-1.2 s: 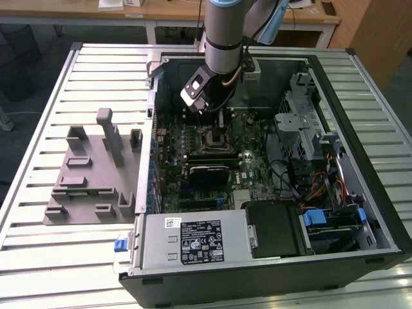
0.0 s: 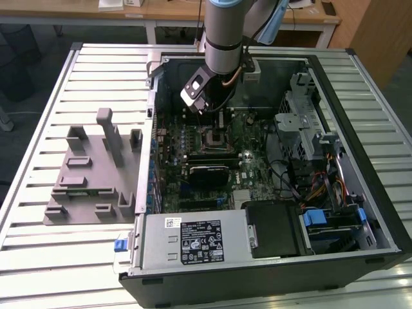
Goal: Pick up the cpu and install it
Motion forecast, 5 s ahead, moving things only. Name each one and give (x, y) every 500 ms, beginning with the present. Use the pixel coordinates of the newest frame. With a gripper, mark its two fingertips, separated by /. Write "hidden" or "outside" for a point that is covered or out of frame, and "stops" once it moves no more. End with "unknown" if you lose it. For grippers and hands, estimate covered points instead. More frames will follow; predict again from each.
gripper: (211, 159)/(211, 159) (211, 160)/(211, 159) (211, 159)/(211, 159) (211, 158)/(211, 158) (211, 155)/(211, 155) (211, 151)/(211, 151) (212, 147)/(211, 147) stops

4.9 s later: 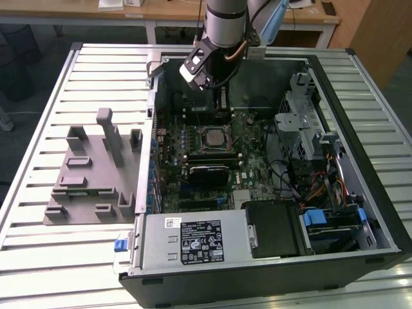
gripper: (212, 145)/(212, 145) (212, 145)/(212, 144) (212, 143)/(212, 143) (212, 142)/(212, 142) (212, 141)/(212, 141) (212, 139)/(212, 139) (212, 139)/(212, 139) (212, 139)/(212, 139) (214, 139)/(214, 139) (217, 139)/(217, 139) (220, 139)/(220, 138)

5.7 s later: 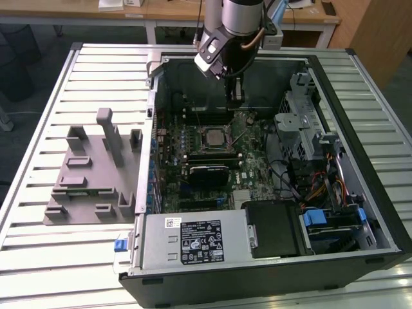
gripper: (225, 138)/(225, 138) (228, 138)/(228, 138) (232, 138)/(232, 138) (236, 138)/(236, 138) (240, 138)/(239, 137) (243, 137)/(243, 137) (247, 137)/(247, 137) (251, 137)/(251, 137) (255, 137)/(255, 136) (255, 139)/(255, 138) (255, 141)/(255, 141)

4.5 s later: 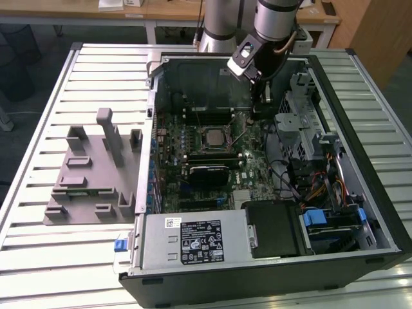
gripper: (255, 139)/(255, 138) (255, 141)/(255, 141) (254, 144)/(254, 143) (252, 145)/(252, 145) (251, 145)/(251, 145) (251, 145)/(251, 145) (249, 145)/(249, 145) (247, 145)/(247, 145) (246, 145)/(246, 145) (243, 146)/(243, 145) (239, 146)/(239, 146)

